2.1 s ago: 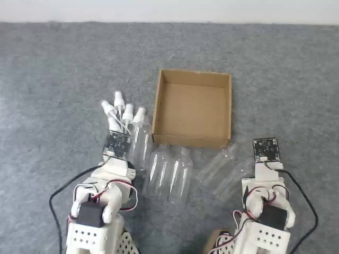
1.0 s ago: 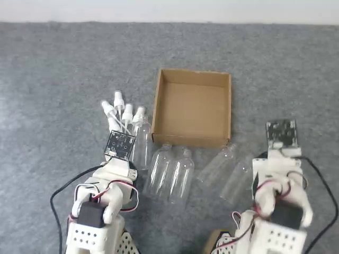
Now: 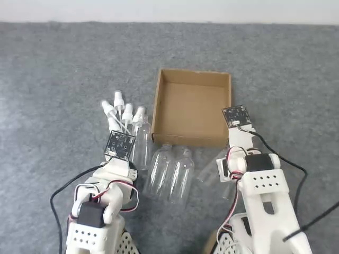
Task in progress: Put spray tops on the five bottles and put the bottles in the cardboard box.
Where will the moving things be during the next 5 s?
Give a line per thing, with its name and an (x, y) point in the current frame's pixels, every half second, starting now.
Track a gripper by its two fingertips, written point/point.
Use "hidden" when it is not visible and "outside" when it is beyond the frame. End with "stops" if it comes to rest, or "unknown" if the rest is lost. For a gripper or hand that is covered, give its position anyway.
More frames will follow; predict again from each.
clear plastic bottle: (236, 180) (242, 180) (247, 179) (251, 182) (243, 176) (242, 177) (243, 181) (261, 175) (280, 163) (289, 163) (296, 167)
left gripper: (121, 147)/(126, 148) (121, 147)/(126, 148) (121, 147)/(126, 148) (121, 147)/(126, 148) (121, 147)/(126, 148) (121, 147)/(126, 148) (121, 147)/(126, 148) (121, 147)/(126, 148) (121, 147)/(126, 148) (115, 140)/(123, 141) (106, 132)/(119, 132)
right gripper: (228, 166)/(246, 161) (246, 166)/(262, 165) (258, 165)/(274, 165) (271, 157)/(287, 159) (265, 142)/(284, 144) (234, 162)/(254, 162) (233, 170)/(253, 169) (253, 167)/(272, 169) (271, 156)/(289, 153) (279, 156)/(297, 151) (284, 159)/(302, 153)

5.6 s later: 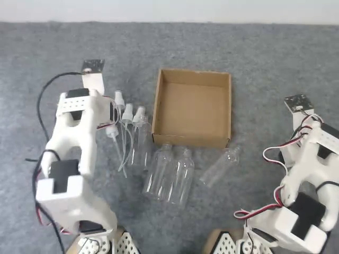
clear plastic bottle: (304, 172) (304, 172) (304, 172) (302, 167) (289, 159) (235, 140) (180, 121) (157, 134) (154, 142) stops
white spray top with tube: (115, 142) (105, 147) (97, 141) (97, 142) (99, 140) (96, 112) (94, 84) (99, 72) (111, 74) (123, 82) (134, 95)
left gripper: (96, 122)/(115, 121) (99, 126)/(109, 125) (90, 115)/(99, 115) (88, 115)/(97, 115) (87, 111)/(97, 111) (81, 78)/(93, 77) (75, 45)/(90, 43) (81, 36)/(96, 34) (95, 40)/(109, 38) (107, 50)/(121, 48) (121, 65)/(134, 63)
right gripper: (290, 163)/(308, 156) (290, 163)/(308, 156) (290, 163)/(308, 156) (288, 158)/(306, 151) (274, 151)/(292, 143) (222, 139)/(239, 127) (169, 126)/(186, 111) (146, 139)/(164, 120) (142, 146)/(161, 127) stops

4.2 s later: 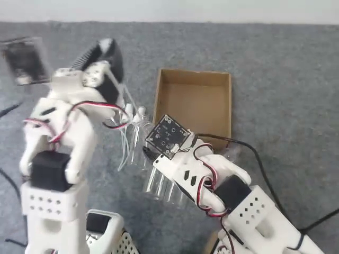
clear plastic bottle: (155, 142) (155, 142) (155, 142) (164, 130) (170, 128) (170, 128) (169, 119) (169, 111) (168, 102) (169, 92) (171, 83)
white spray top with tube: (115, 75) (127, 87) (139, 101) (149, 106) (161, 109) (162, 110) (162, 98) (162, 85) (162, 74) (166, 66) (170, 58)
left gripper: (99, 42)/(113, 39) (112, 55)/(126, 53) (127, 73)/(139, 72) (137, 83)/(149, 83) (150, 93)/(167, 96) (135, 77)/(160, 81) (133, 89)/(161, 96) (131, 101)/(162, 110) (129, 110)/(161, 121) (125, 110)/(152, 119) (122, 111)/(144, 117)
right gripper: (143, 147)/(162, 128) (143, 147)/(162, 128) (143, 147)/(162, 128) (145, 134)/(163, 110) (150, 129)/(169, 108) (148, 125)/(168, 107) (149, 113)/(171, 97) (150, 102)/(173, 88) (152, 91)/(176, 79) (154, 81)/(179, 71) (157, 72)/(182, 64)

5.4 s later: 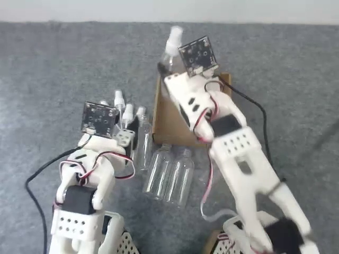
clear plastic bottle: (172, 76) (176, 84) (164, 103) (164, 110) (168, 101) (173, 92) (177, 83) (173, 83) (170, 83) stops
white spray top with tube: (173, 52) (177, 63) (162, 76) (159, 84) (166, 77) (172, 69) (179, 61) (175, 63) (172, 64) stops
left gripper: (119, 111)/(137, 116) (116, 108)/(121, 109) (126, 113)/(159, 121) (125, 113)/(157, 121) (125, 113)/(152, 119) (125, 113)/(148, 117) (124, 113)/(143, 115) (119, 110)/(129, 111) (114, 108)/(119, 108) stops
right gripper: (159, 64)/(184, 58) (166, 78)/(186, 71) (148, 89)/(174, 80) (148, 98)/(172, 88) (154, 90)/(177, 82) (160, 81)/(182, 75) (166, 73)/(188, 68) (163, 72)/(184, 68) (160, 72)/(181, 68) stops

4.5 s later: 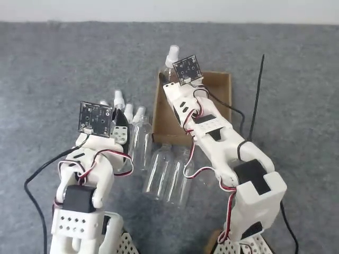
white spray top with tube: (171, 65) (171, 65) (174, 63) (173, 64) (172, 65) (171, 65) (174, 70) stops
right gripper: (160, 74)/(180, 69) (160, 74)/(180, 69) (162, 72)/(182, 68) (161, 73)/(181, 67) (160, 73)/(181, 67) (159, 74)/(181, 67) (159, 74)/(185, 63) (159, 74)/(188, 61) (168, 89)/(197, 76) (182, 114)/(211, 102) (196, 140)/(226, 128)

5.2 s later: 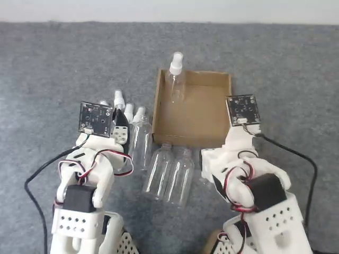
clear plastic bottle: (220, 167) (220, 167) (219, 167) hidden hidden hidden (308, 175) (308, 175) (308, 175) (308, 174) (306, 165)
white spray top with tube: (115, 123) (115, 123) (115, 123) (115, 123) (115, 123) (115, 123) (115, 123) (111, 125) (104, 128) (96, 125) (105, 143)
left gripper: (114, 108)/(119, 108) (114, 108)/(119, 108) (114, 108)/(119, 108) (113, 109)/(118, 108) (112, 110)/(117, 108) (101, 107)/(112, 104) (91, 105)/(108, 100) (91, 106)/(108, 101) (92, 108)/(106, 106) (89, 103)/(100, 102) (99, 115)/(109, 115)
right gripper: (202, 150)/(231, 139) (210, 157)/(234, 148) (210, 162)/(232, 156) (224, 163)/(244, 161) (250, 163)/(269, 165) (270, 164)/(288, 161) (290, 165)/(308, 158) (294, 166)/(312, 159) (294, 168)/(312, 161) (295, 165)/(313, 159) (292, 151)/(310, 146)

